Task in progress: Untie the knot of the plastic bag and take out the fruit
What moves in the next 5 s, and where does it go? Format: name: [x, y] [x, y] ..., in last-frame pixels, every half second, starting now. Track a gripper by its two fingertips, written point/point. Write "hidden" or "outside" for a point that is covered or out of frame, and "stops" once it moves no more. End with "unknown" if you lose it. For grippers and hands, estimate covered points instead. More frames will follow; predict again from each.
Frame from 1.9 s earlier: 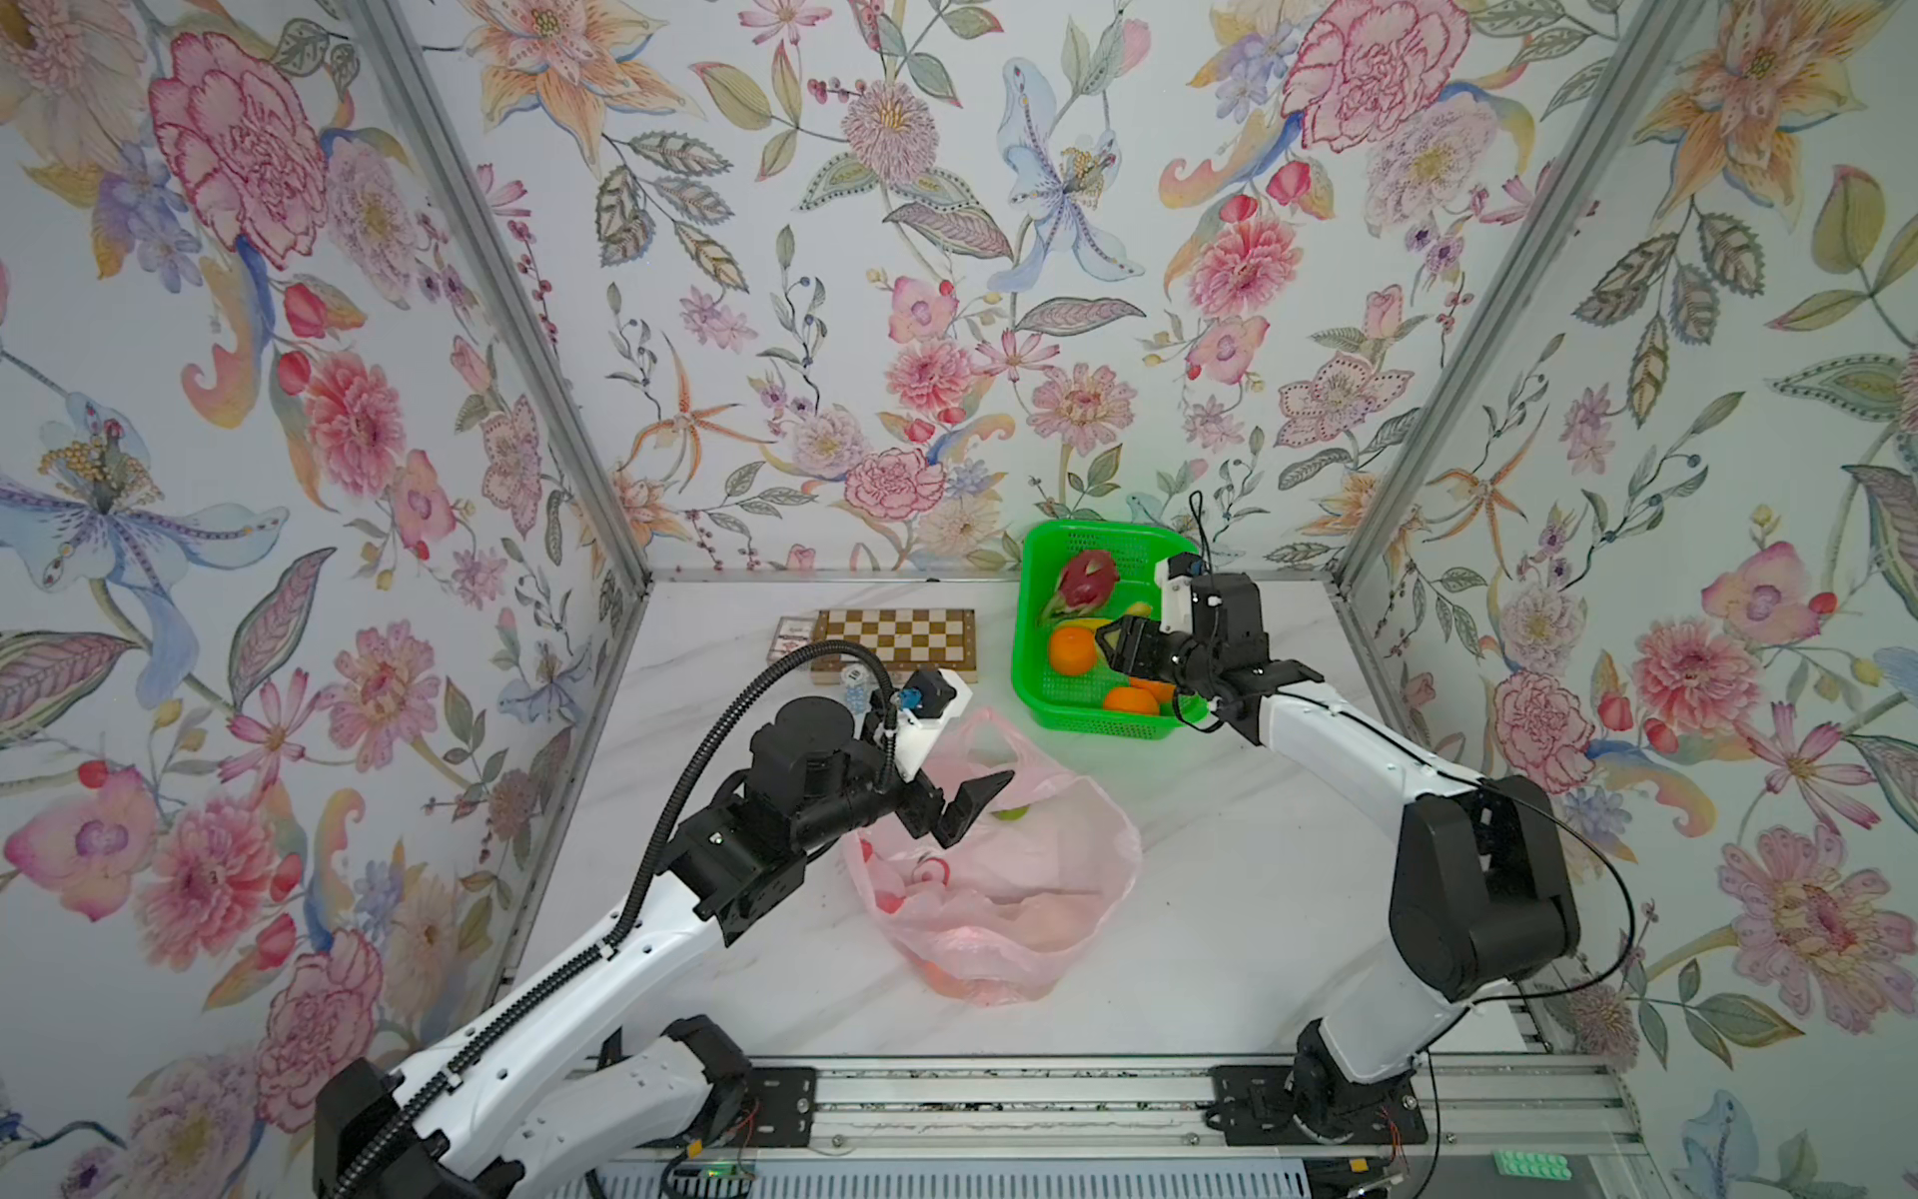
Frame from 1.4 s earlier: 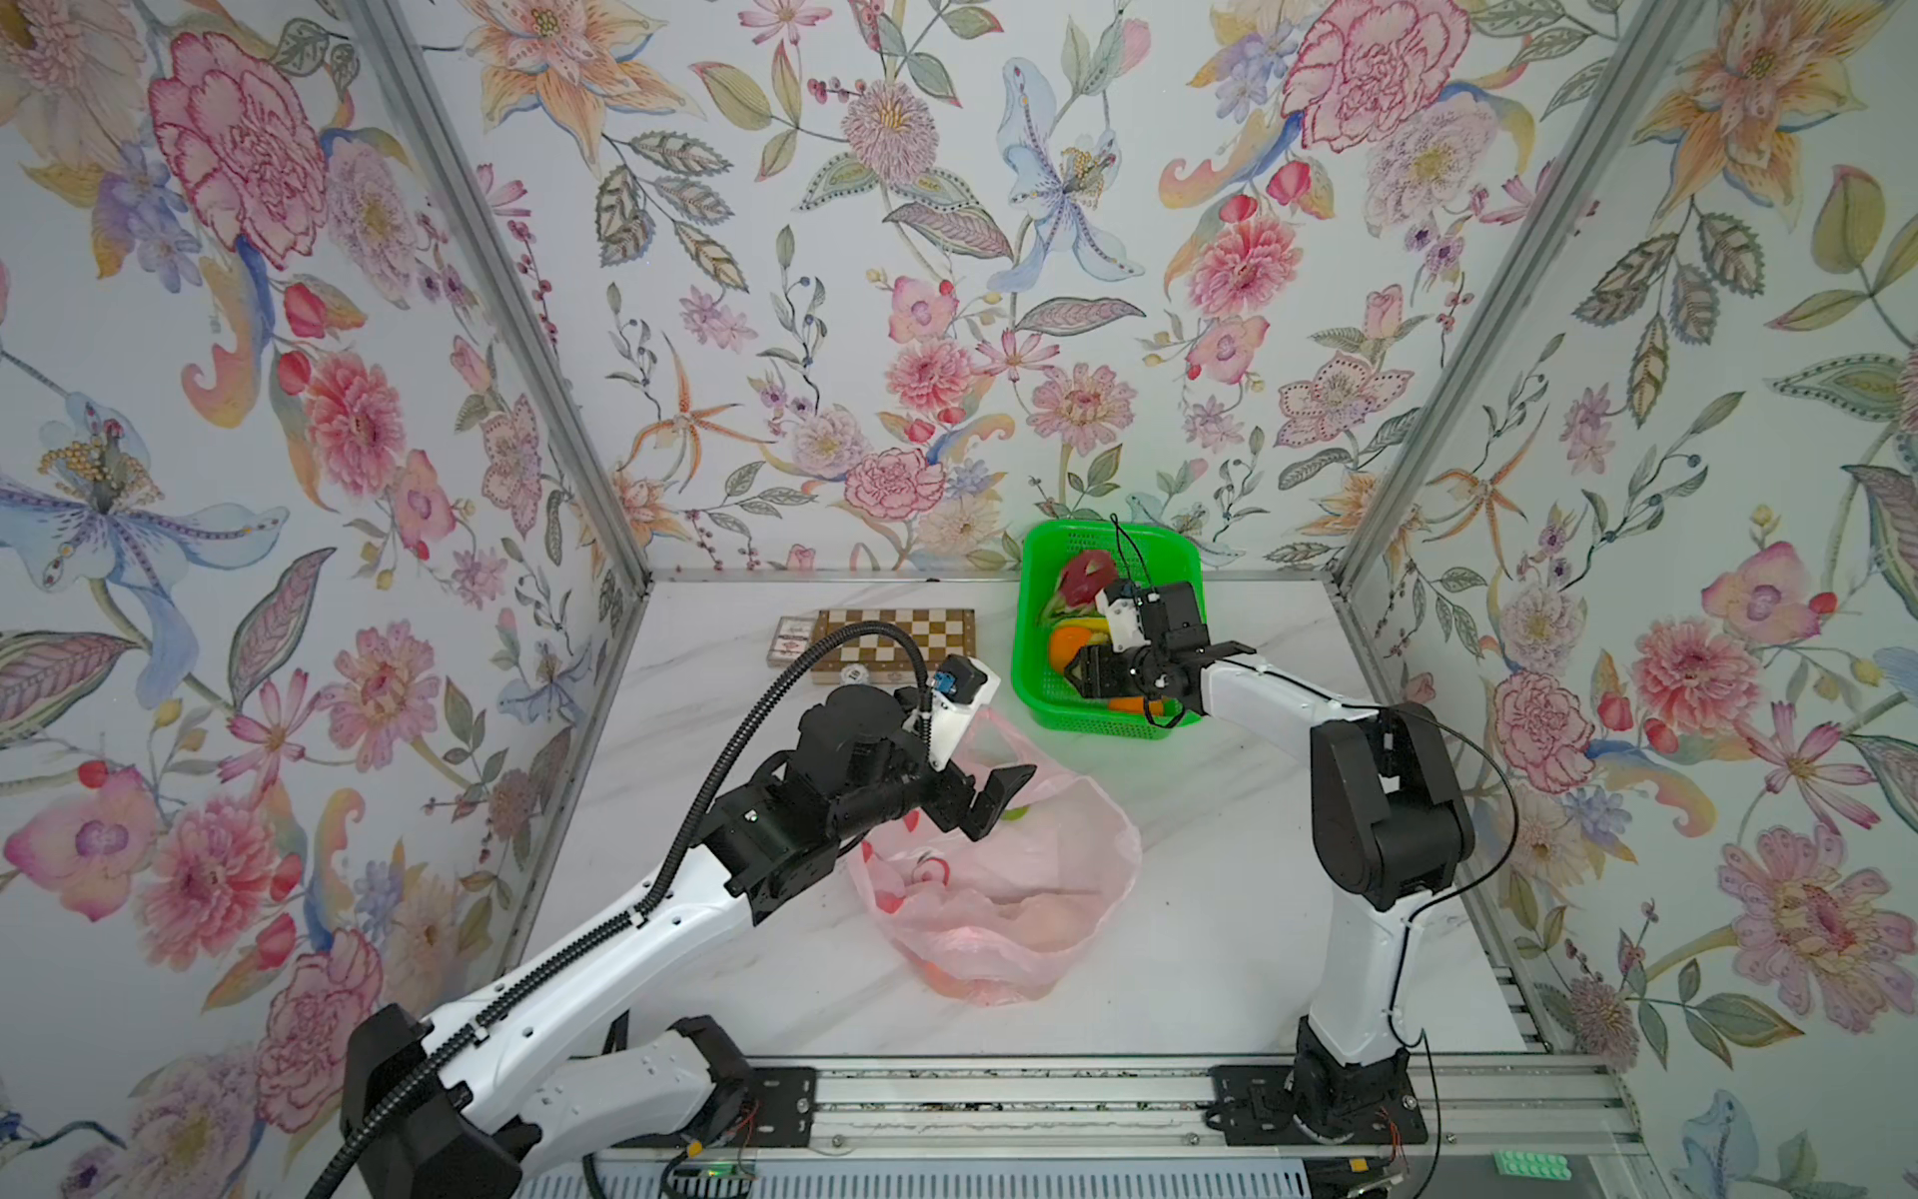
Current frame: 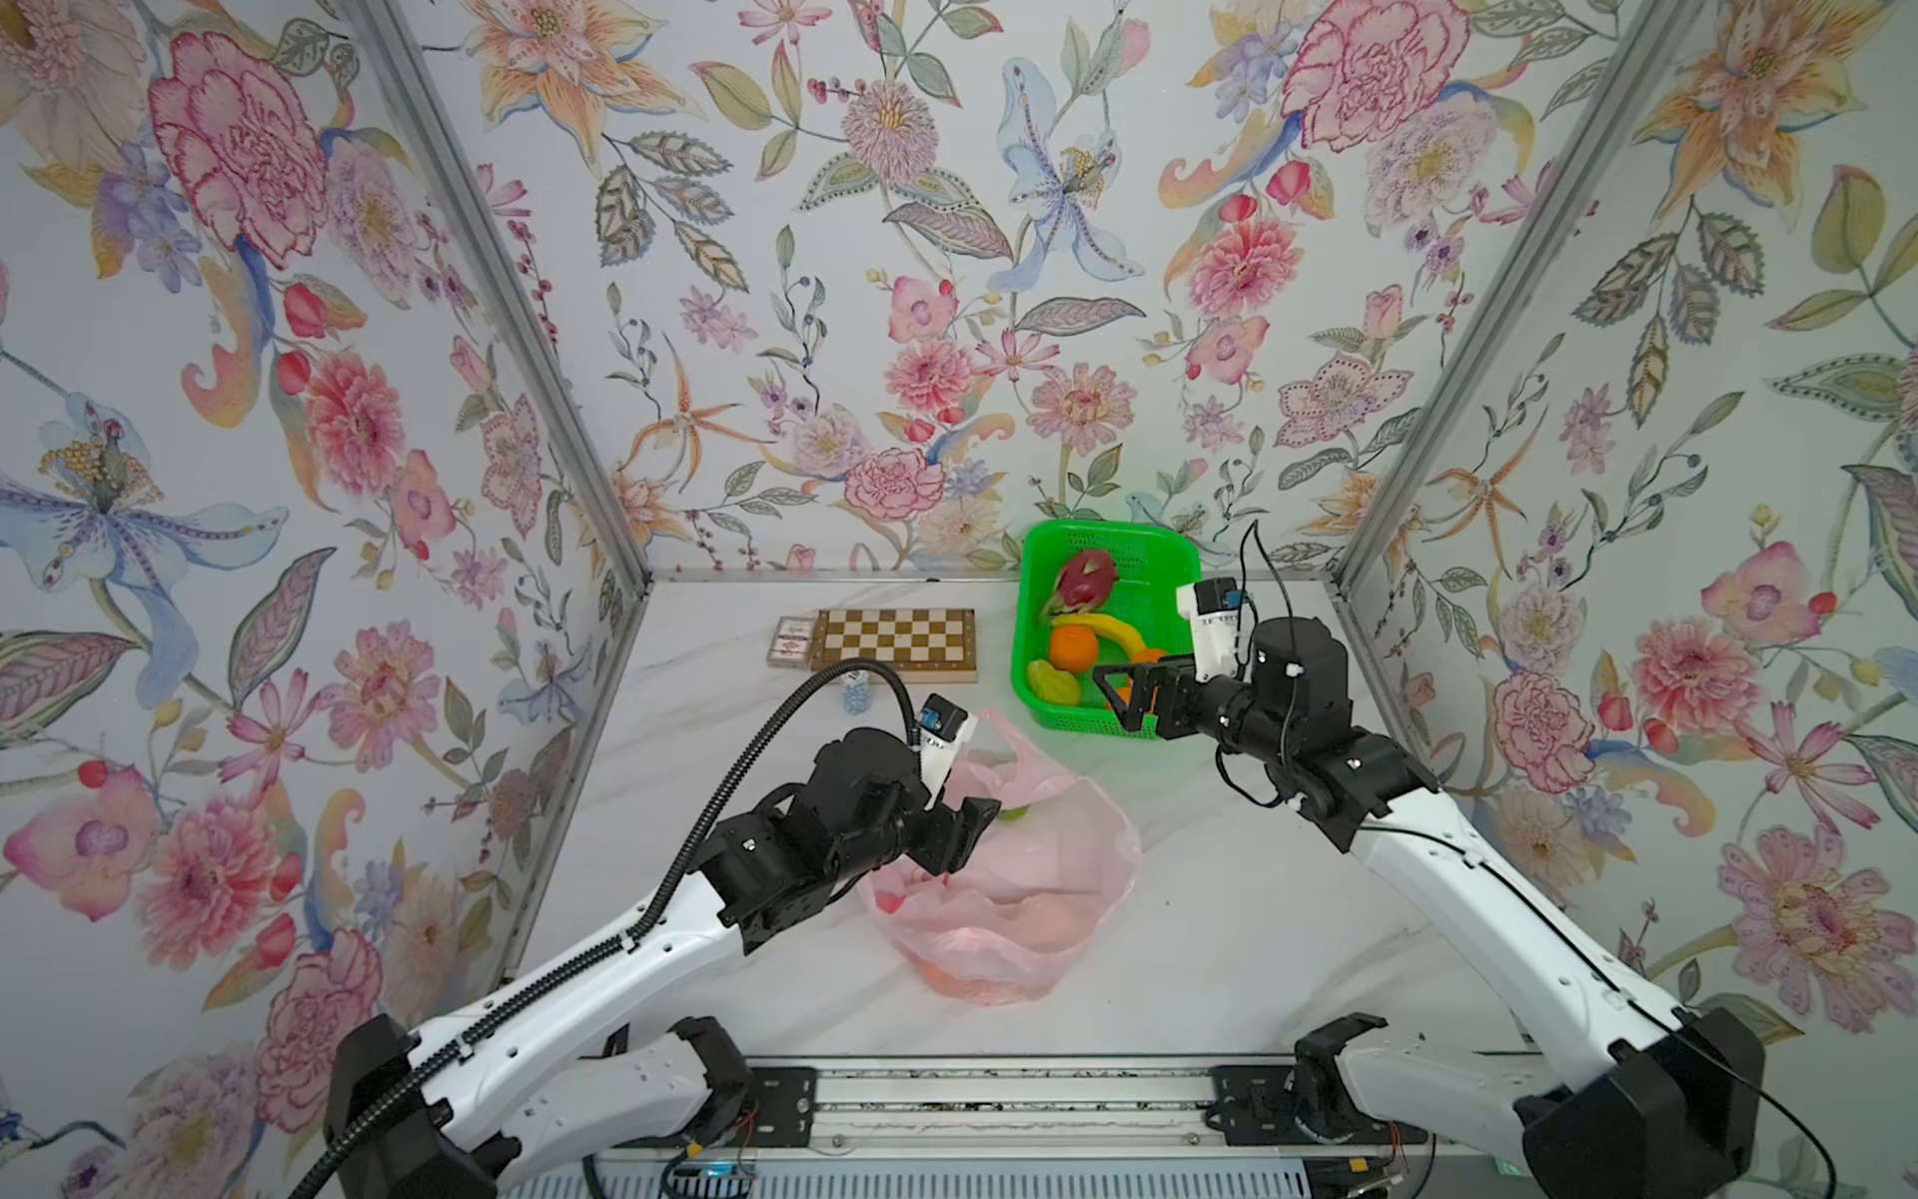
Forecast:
round green fruit: [1010, 809] hidden [1007, 803] [998, 815] hidden [983, 818] [981, 814] [979, 806] [981, 796] [999, 773] [1011, 764]
robot's left gripper: [952, 776]/[1000, 809] [979, 838]/[1019, 865] [973, 833]/[1024, 864] [955, 798]/[1018, 831] [943, 806]/[992, 826] [953, 815]/[995, 834] [962, 810]/[1004, 834] [959, 797]/[1000, 829] [965, 772]/[1004, 815] [999, 738]/[1036, 789] [1015, 733]/[1050, 789]
robot's right gripper: [1095, 673]/[1156, 665] [1032, 800]/[1092, 773] [1034, 772]/[1036, 772] [1013, 763]/[1014, 763] [1017, 773]/[1018, 773] [1036, 805]/[1040, 806] [1056, 837]/[1060, 838] [1049, 827]/[1069, 833] [1066, 753]/[1104, 773] [1035, 736]/[1064, 741] [993, 759]/[1010, 755]

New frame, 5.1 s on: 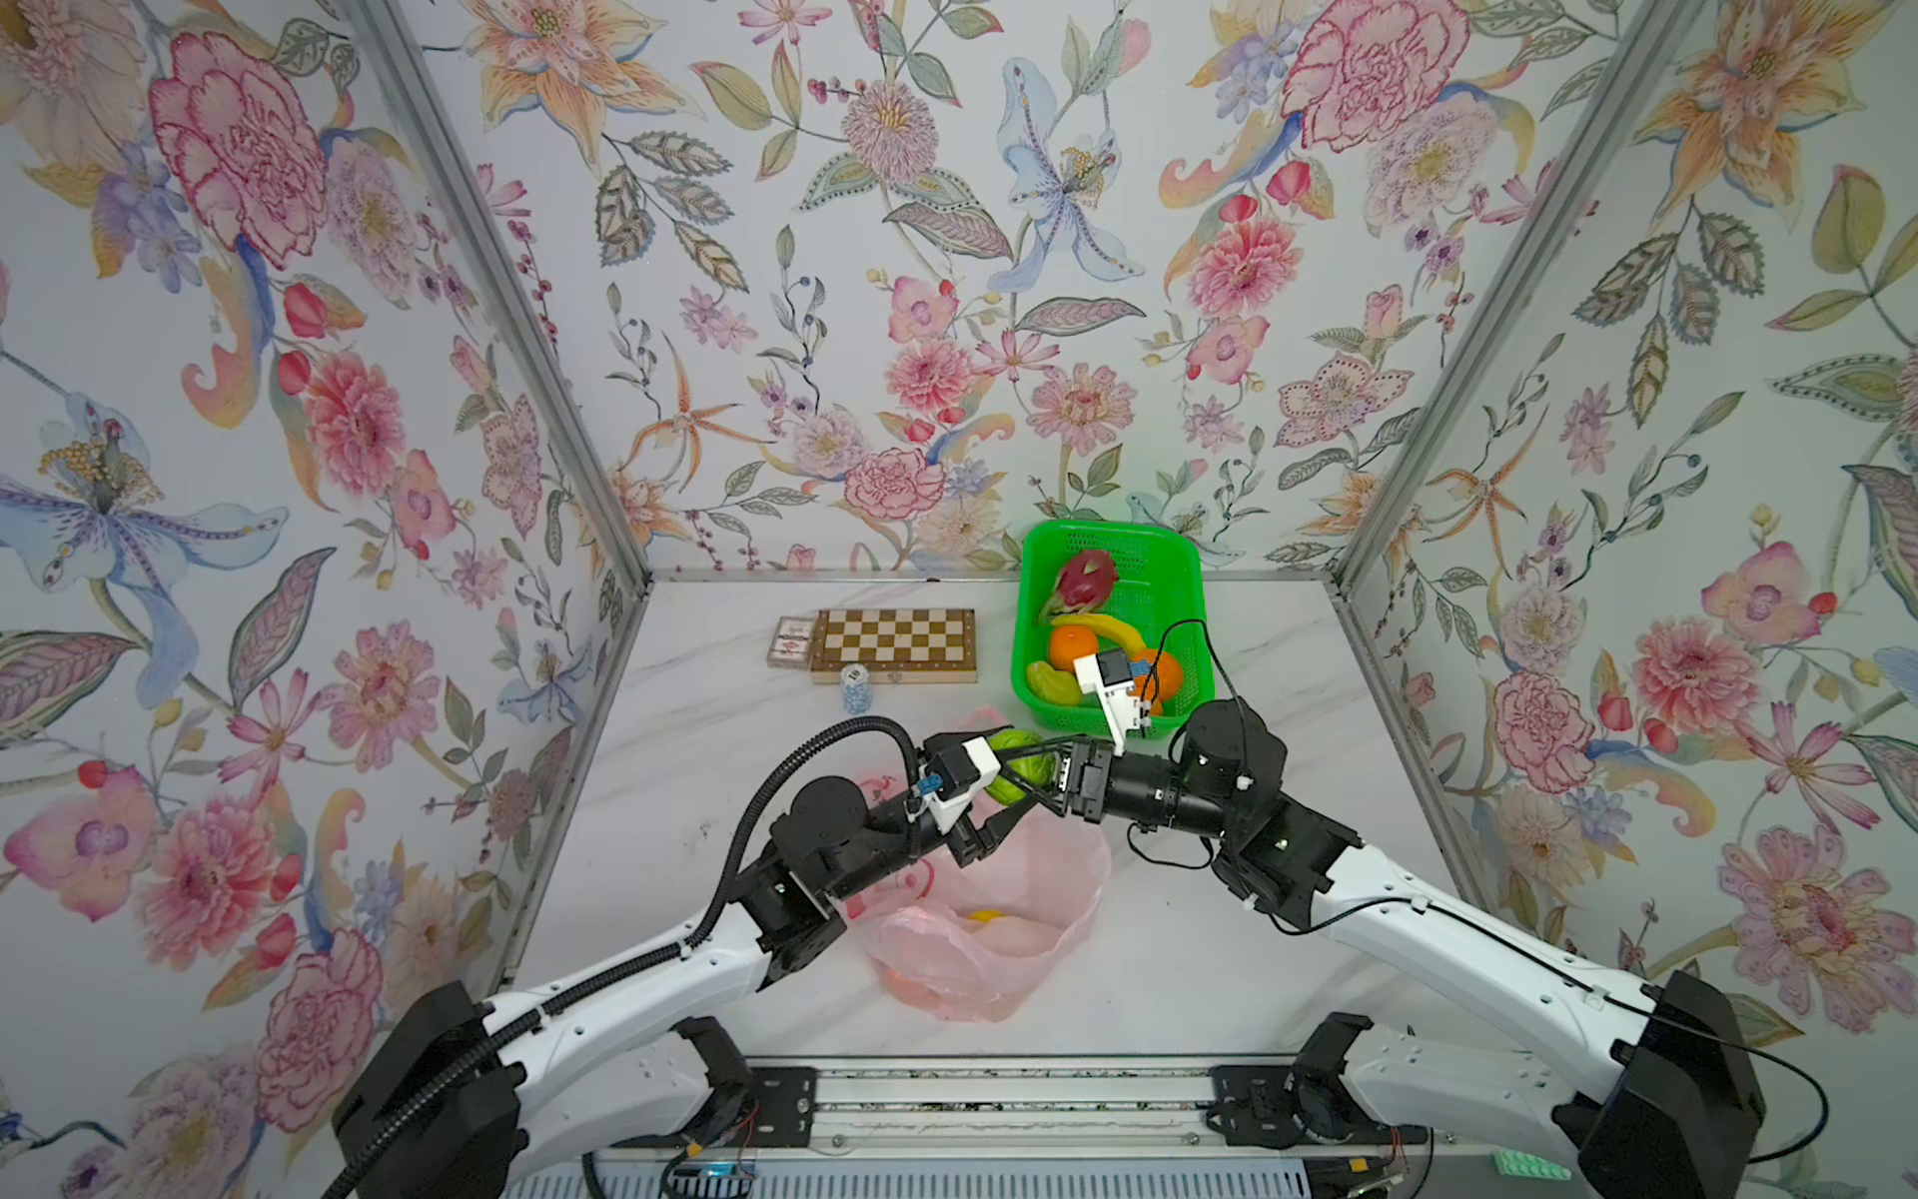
pink plastic bag: [974, 869] [974, 869] [977, 869] [977, 869] [977, 869] [977, 869] [977, 869] [977, 869] [977, 869] [972, 876] [954, 903]
round green fruit: [1013, 764] [1022, 761] [1100, 653] [1108, 623] [1119, 609] [1130, 606] [1142, 602] stops
robot's left gripper: [1016, 734]/[1050, 790] [1005, 725]/[1047, 784] [957, 718]/[1018, 788] [941, 697]/[1013, 761] [928, 720]/[1000, 780] [924, 721]/[997, 777] [922, 720]/[995, 775] [918, 735]/[988, 774] [923, 789]/[967, 798] [927, 896]/[962, 904] [929, 971]/[961, 981]
robot's right gripper: [992, 760]/[1006, 757] [997, 749]/[1016, 744] [1076, 632]/[1108, 634] [1081, 594]/[1120, 596] [1112, 604]/[1150, 607] [1125, 608]/[1163, 612] [1111, 608]/[1172, 612] [1105, 537]/[1176, 538] [1056, 680]/[1123, 674] [987, 858]/[1036, 836] [985, 955]/[1031, 932]

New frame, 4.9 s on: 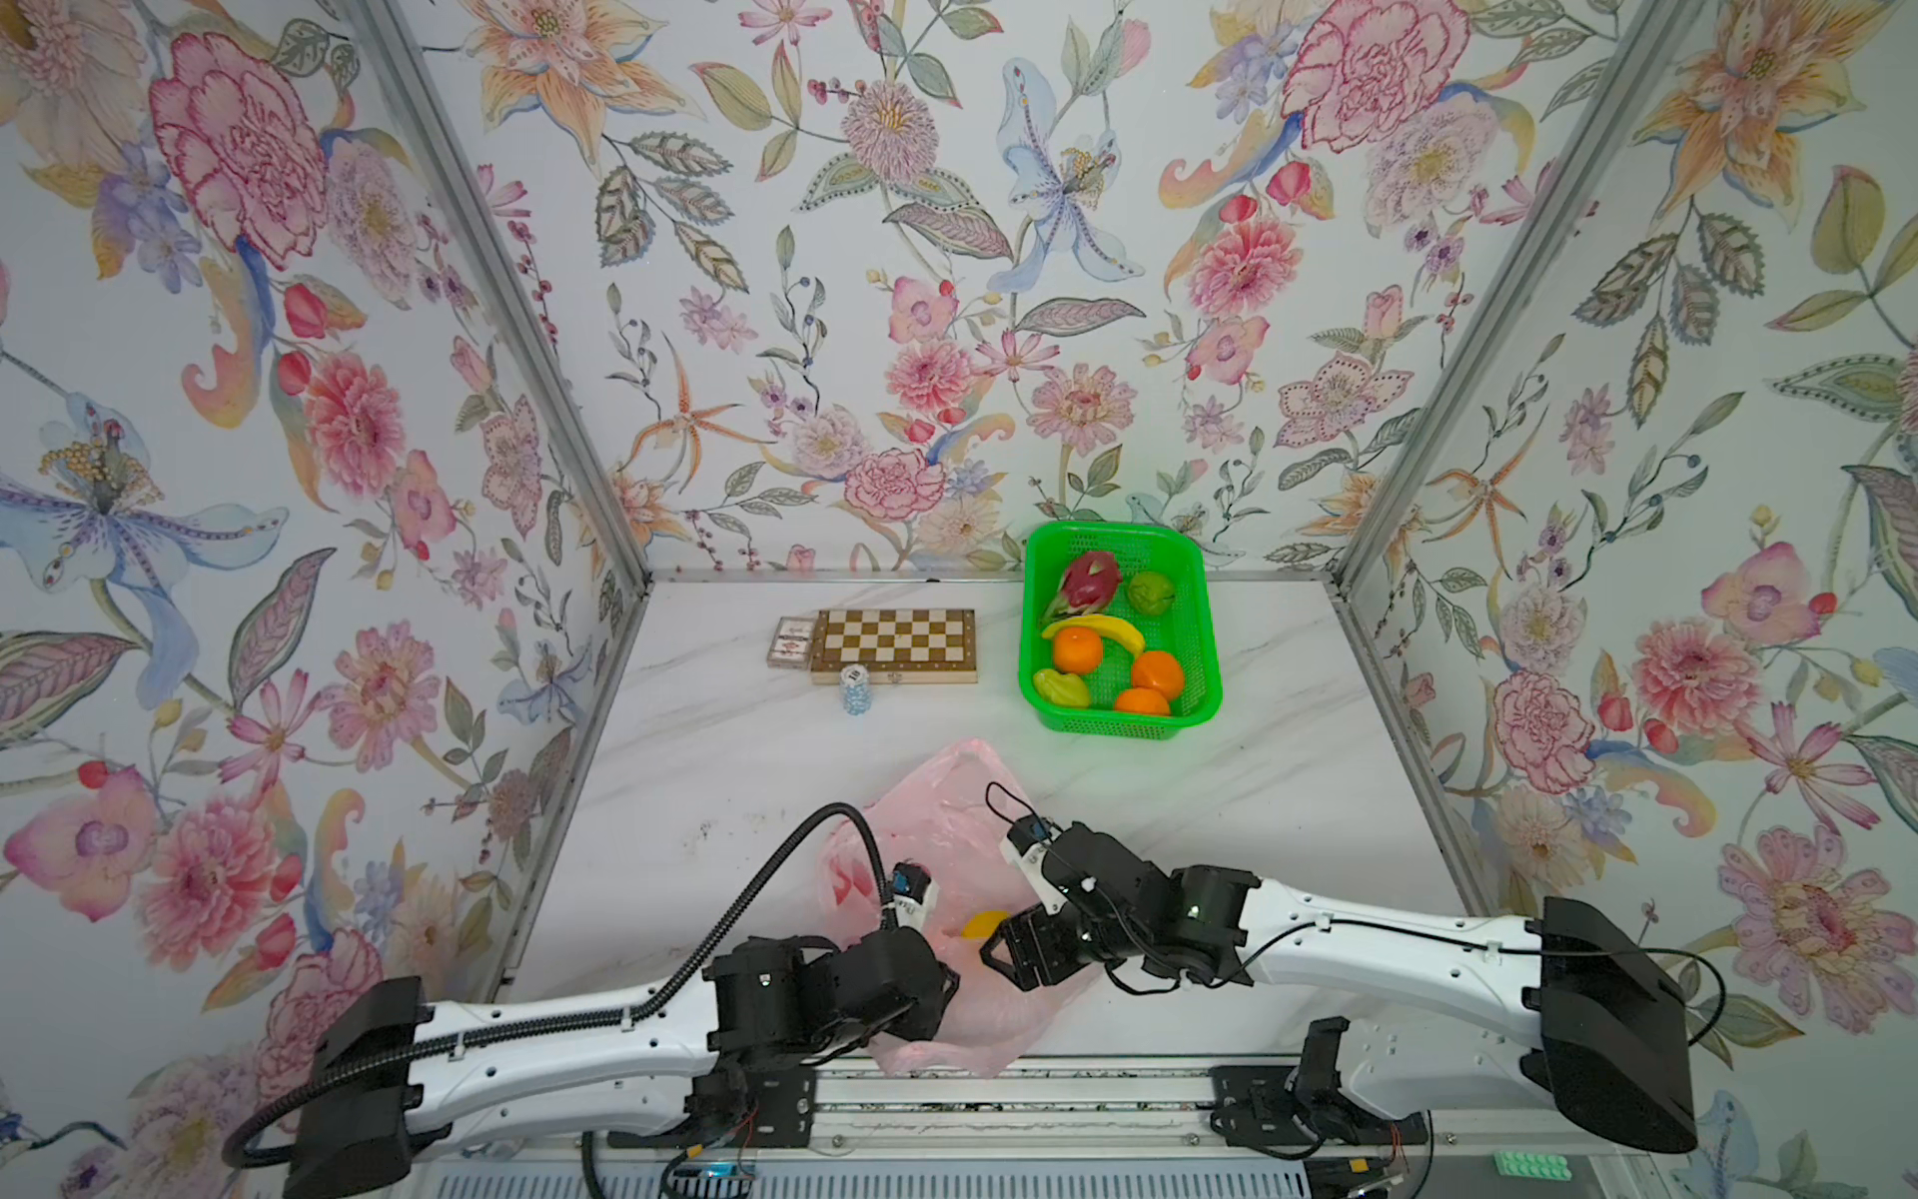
pink plastic bag: [953, 905] [960, 894] [966, 879] [969, 861] [971, 867] [971, 883] [974, 875] [974, 870] [976, 871] stops
yellow lemon: [986, 929] [986, 904] [985, 883] [984, 878] [990, 879] [995, 884] [995, 881] hidden [977, 848] stops
robot's left gripper: [924, 974]/[957, 985] [881, 929]/[912, 938] [876, 928]/[918, 943] [884, 872]/[944, 895] [928, 831]/[978, 847] [970, 832]/[1013, 851] [965, 848]/[1022, 879] [955, 851]/[1006, 878] [958, 840]/[1005, 865] [958, 832]/[1003, 861] [972, 826]/[1012, 865]
robot's right gripper: [983, 955]/[1028, 931] [996, 925]/[1042, 907] [1005, 909]/[1053, 898] [1005, 882]/[1050, 876] [999, 930]/[1038, 917] [1007, 943]/[1045, 929] [1010, 940]/[1048, 927] [1011, 935]/[1050, 924] [996, 915]/[1050, 902] [1003, 849]/[1050, 843] [1064, 787]/[1110, 797]

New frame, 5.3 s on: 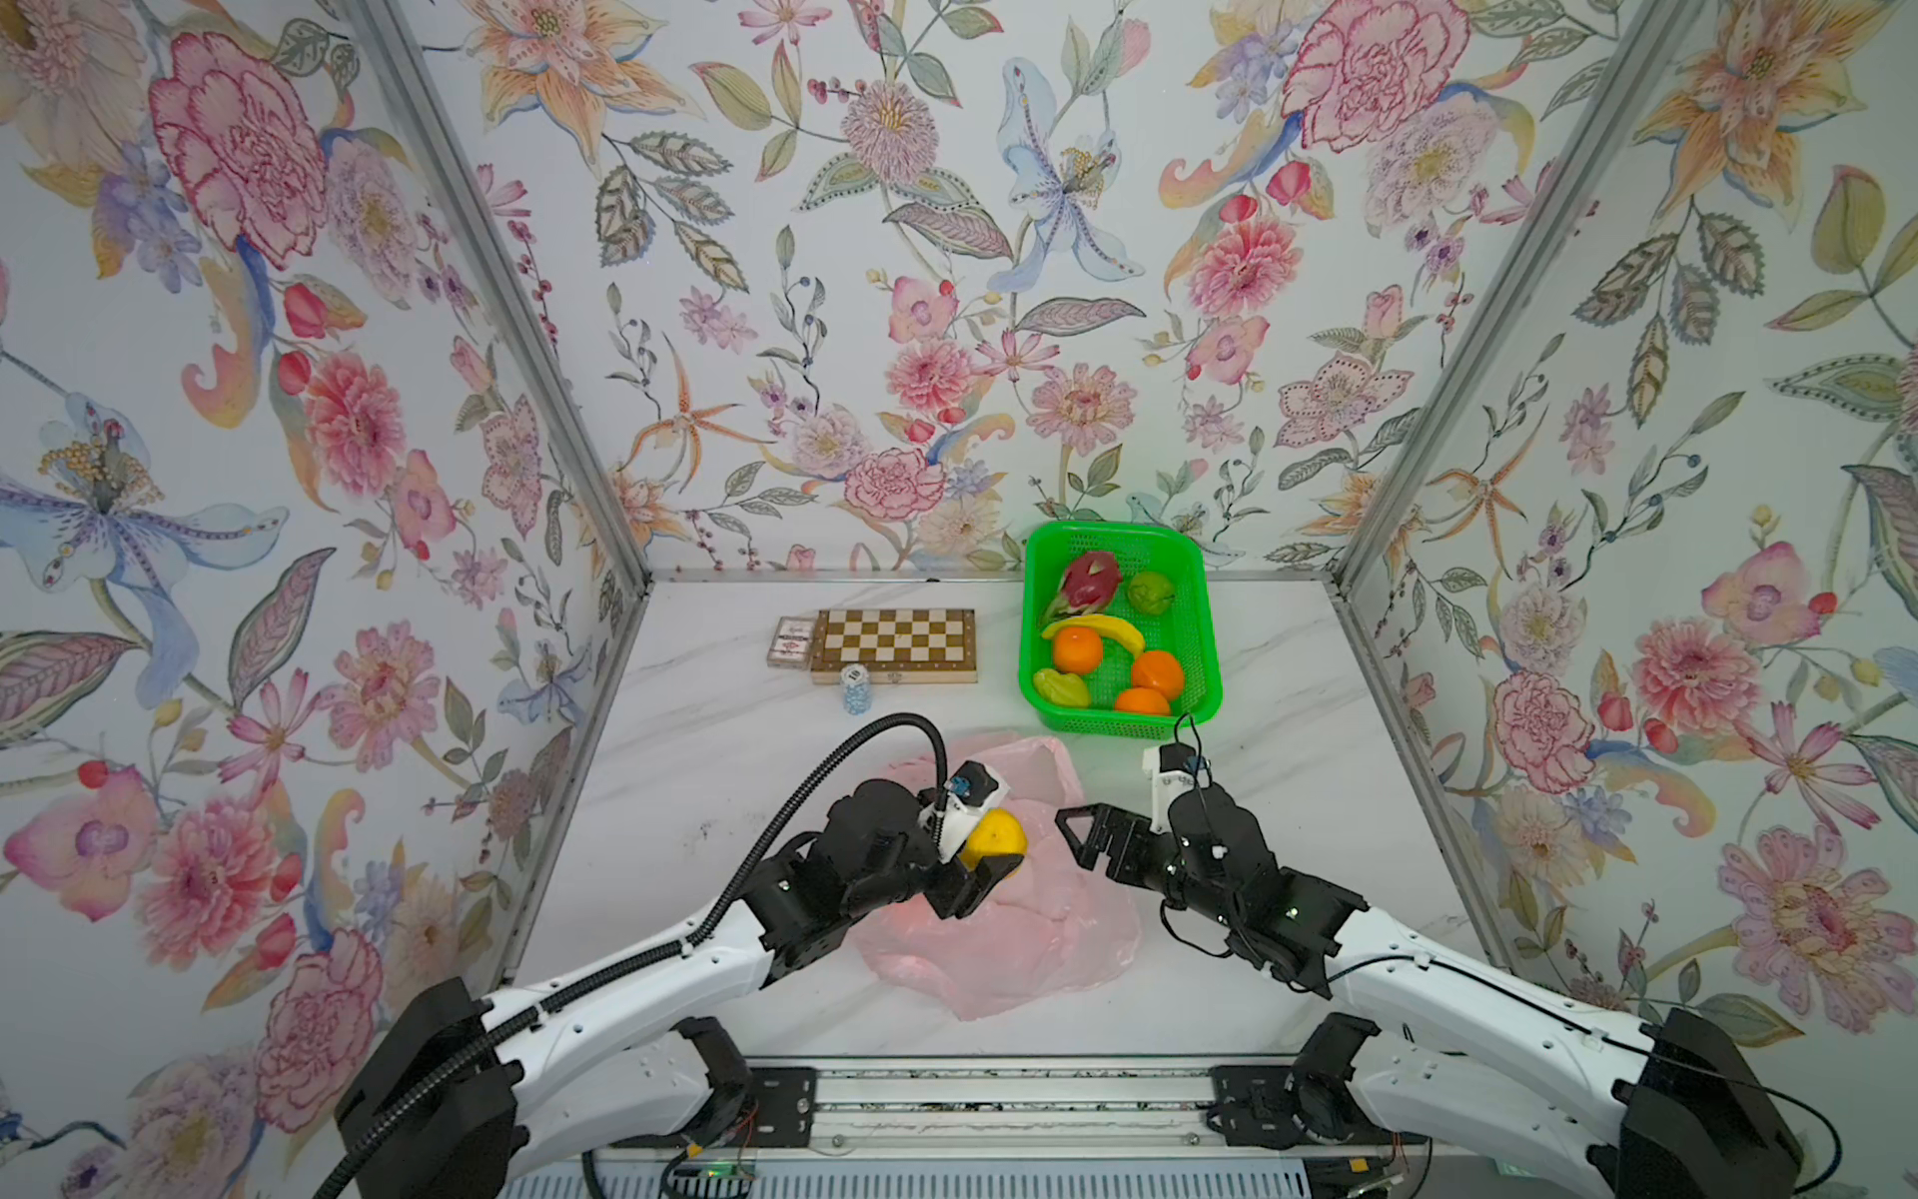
yellow lemon: [995, 839] [1019, 800] [1036, 776] [1055, 751] [1092, 689] [1130, 626] [1117, 629] [1105, 660] [1103, 677] stops
robot's left gripper: [982, 811]/[1019, 859] [1011, 765]/[1043, 822] [1035, 744]/[1065, 807] [1037, 740]/[1067, 804] [992, 712]/[1046, 798] [982, 739]/[1034, 822] [988, 737]/[1040, 818] [988, 738]/[1040, 819] [987, 737]/[1040, 815] [959, 753]/[1010, 802] [923, 833]/[956, 845]
robot's right gripper: [1059, 816]/[1112, 831] [1075, 758]/[1114, 773] [1035, 761]/[1061, 772] [1025, 760]/[1040, 766] [1072, 651]/[1096, 659] [1111, 611]/[1145, 622] [1099, 622]/[1137, 626] [1087, 663]/[1123, 665] [1073, 663]/[1127, 663] [1080, 613]/[1143, 611] [1016, 725]/[1055, 724]

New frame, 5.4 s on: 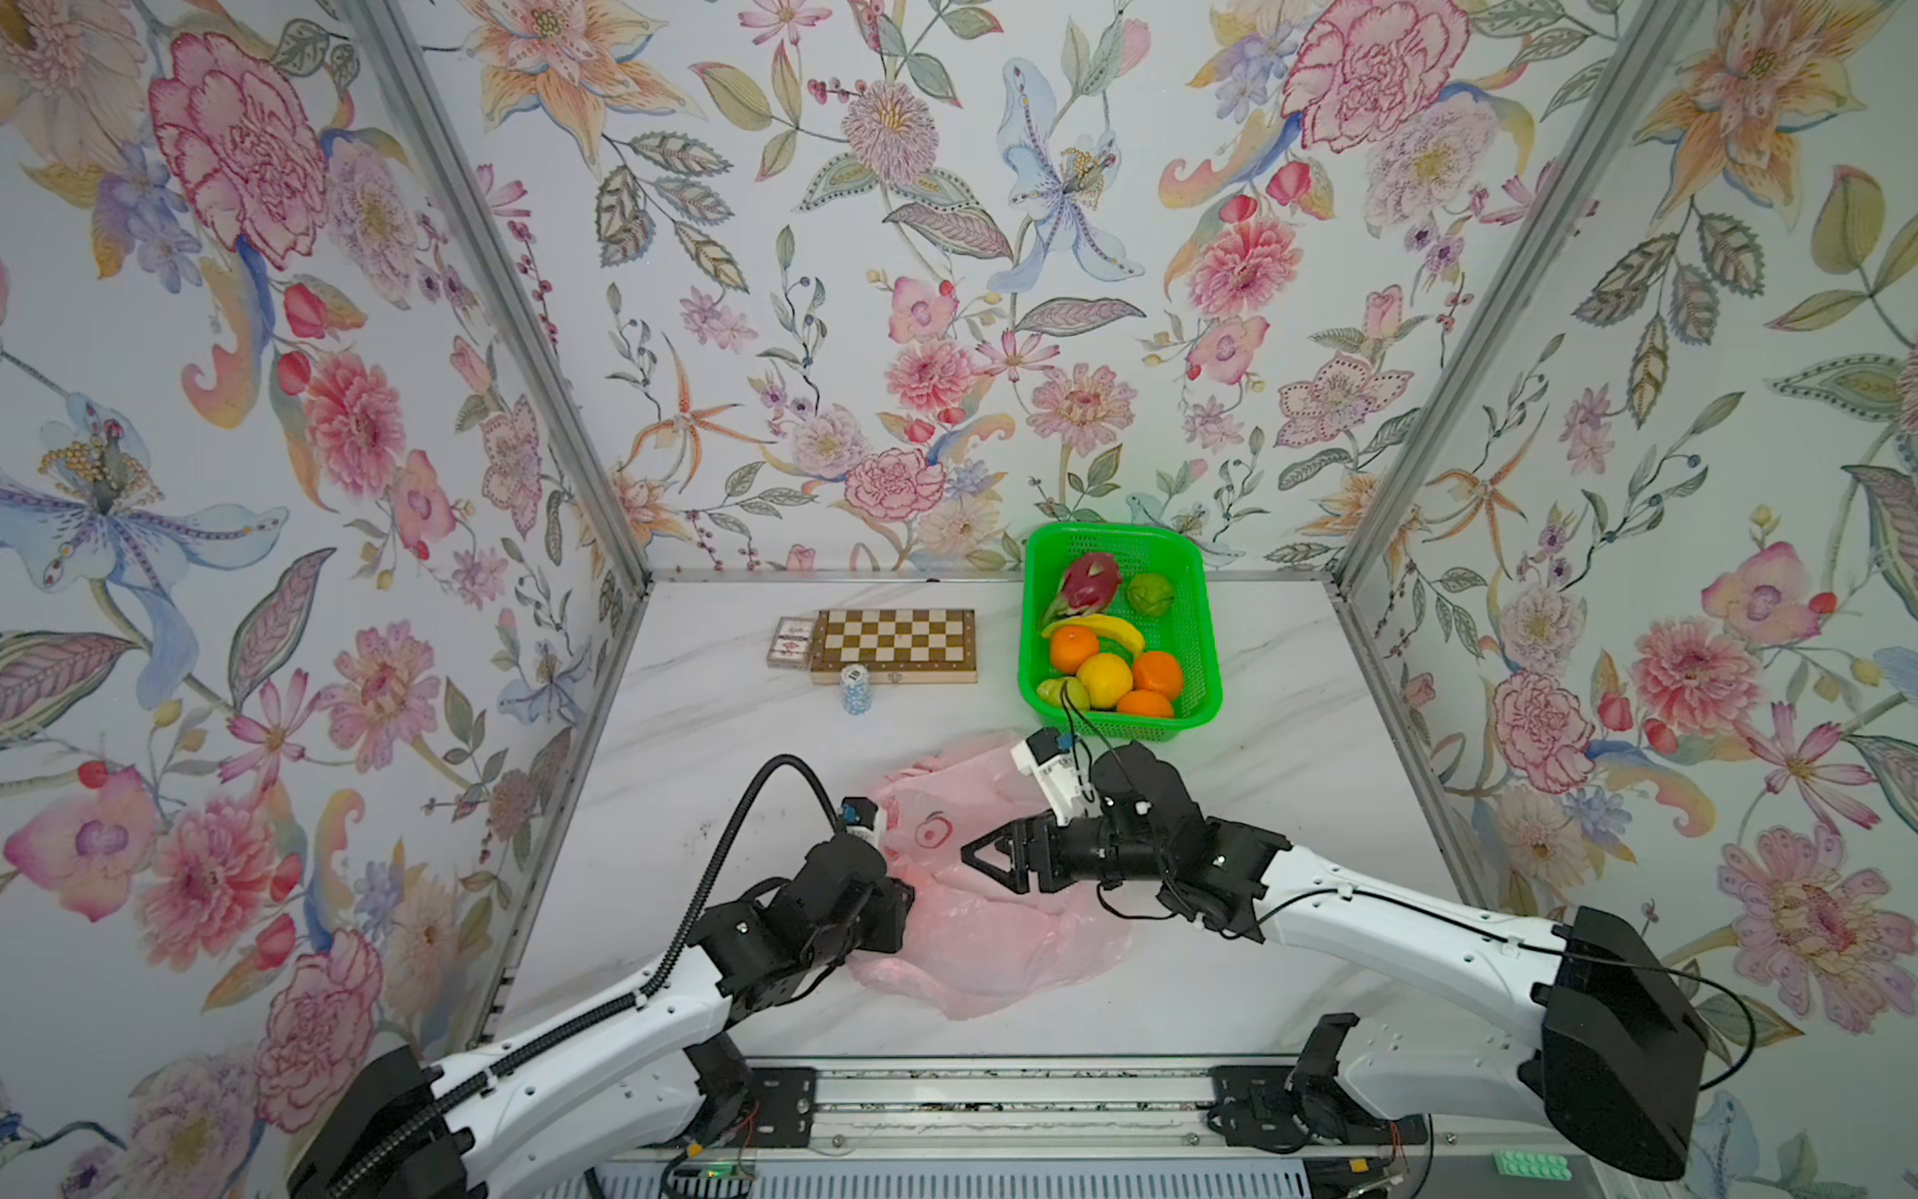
pink plastic bag: [989, 881] [984, 861] stops
orange: hidden [920, 860] [927, 851] [935, 843] [938, 839] [941, 836] hidden hidden [953, 815] stops
robot's left gripper: [888, 893]/[914, 895] [894, 883]/[915, 882] [882, 911]/[901, 911] [889, 914]/[919, 917] [875, 867]/[920, 875] [911, 807]/[953, 817] [915, 812]/[967, 826] [922, 825]/[957, 835] [933, 807]/[965, 816] [944, 790]/[974, 800] [946, 775]/[976, 786]
robot's right gripper: [964, 854]/[995, 844] [942, 879]/[978, 864] [970, 848]/[1014, 838] [963, 837]/[1006, 831] [959, 834]/[1001, 828] [969, 833]/[1011, 828] [979, 836]/[1024, 830] [979, 835]/[1025, 830] [978, 835]/[1026, 831] [980, 855]/[1028, 857] [977, 868]/[1025, 871]

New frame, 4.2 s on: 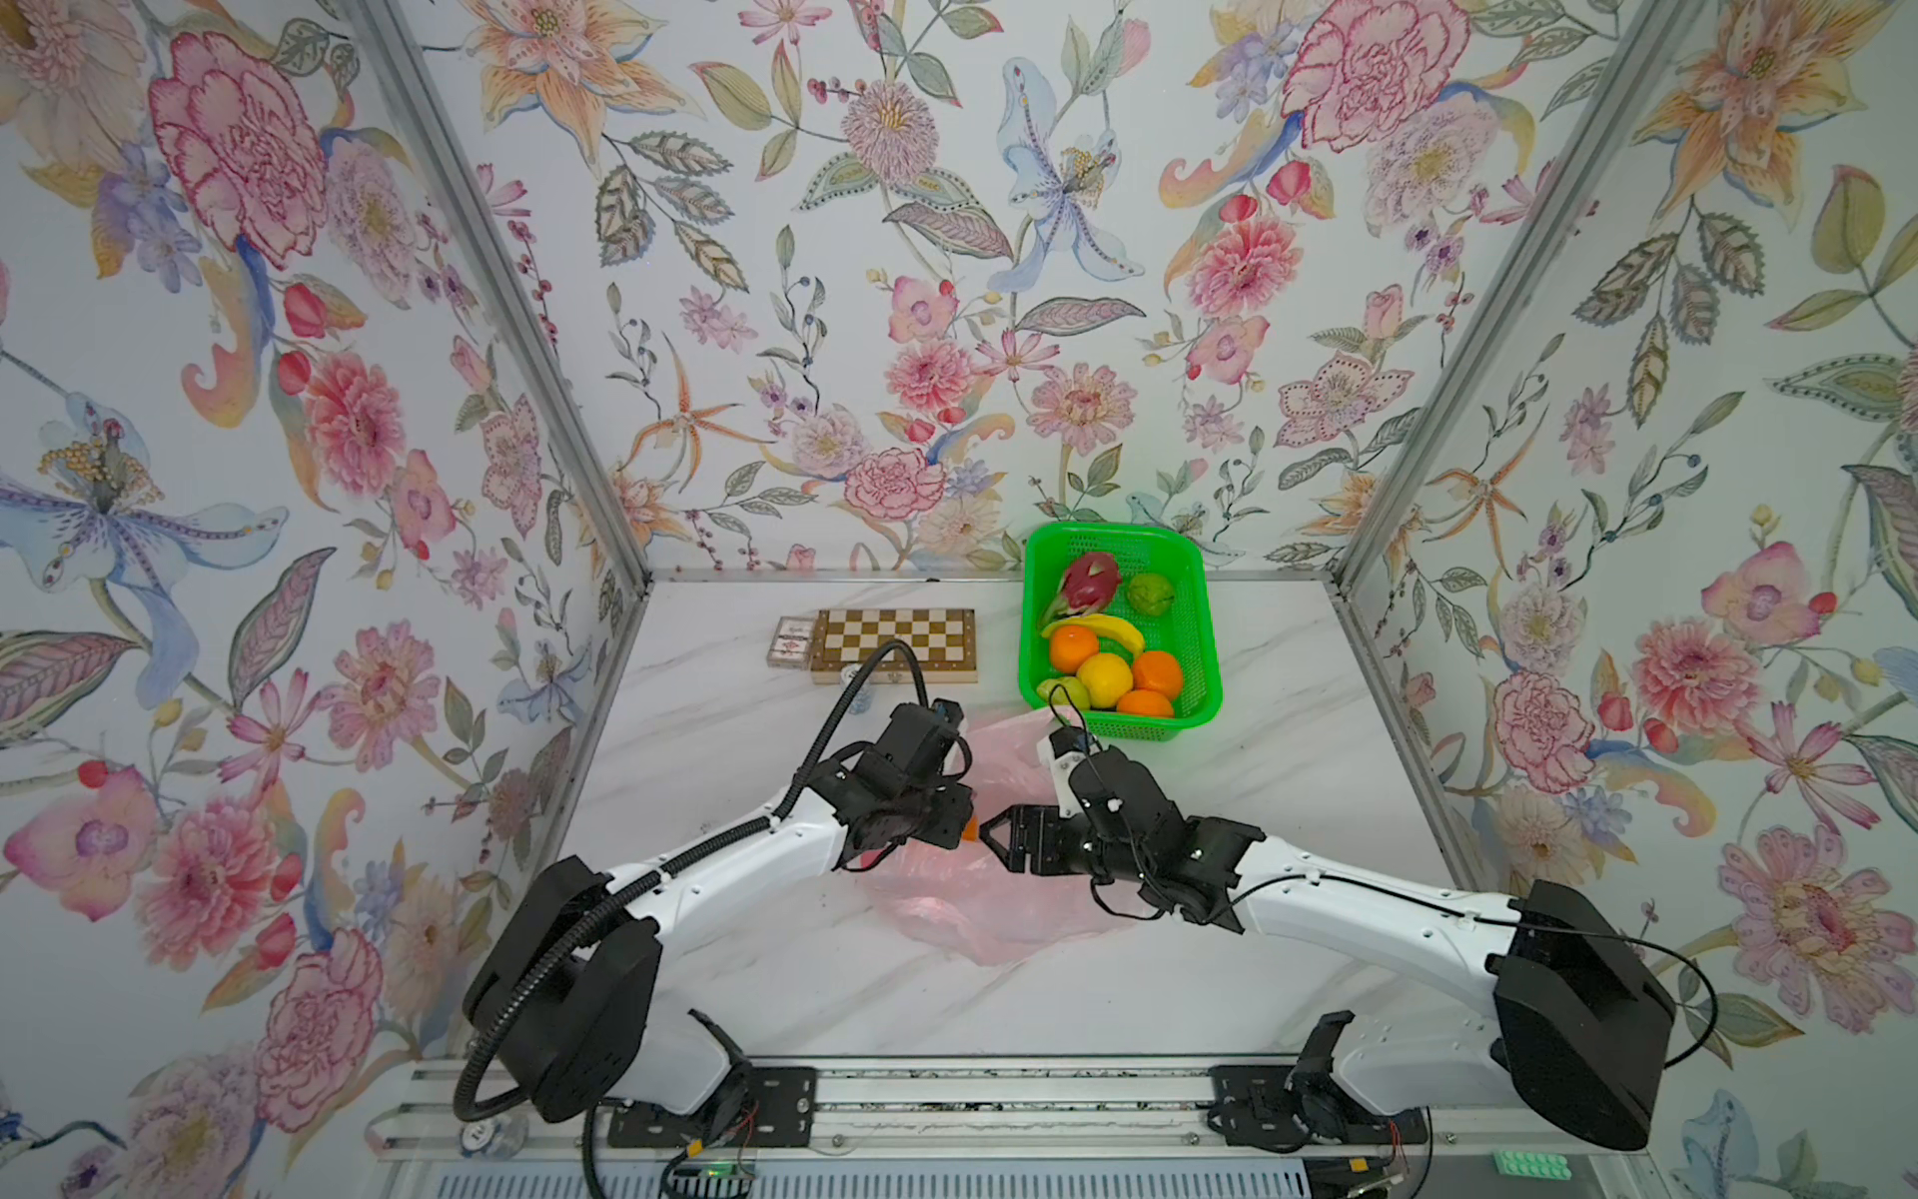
orange: [953, 815] [962, 809] [959, 806] [968, 773] [980, 746] [979, 750] [984, 753] [989, 755] [1084, 658] [1118, 628] [1133, 617]
robot's left gripper: [938, 802]/[970, 811] [946, 777]/[976, 788] [942, 775]/[972, 786] [947, 746]/[974, 749] [957, 730]/[979, 721] [949, 734]/[971, 722] [940, 736]/[978, 712] [919, 727]/[968, 711] [894, 706]/[957, 726] [909, 725]/[974, 776] [927, 729]/[989, 786]
robot's right gripper: [981, 832]/[1029, 833] [979, 868]/[1027, 870] [984, 845]/[1028, 851] [998, 775]/[1025, 785] [976, 758]/[1001, 764] [959, 753]/[979, 756] [958, 756]/[973, 757] [983, 757]/[998, 758] [1069, 661]/[1091, 666] [1123, 627]/[1151, 638] [1120, 615]/[1150, 623]

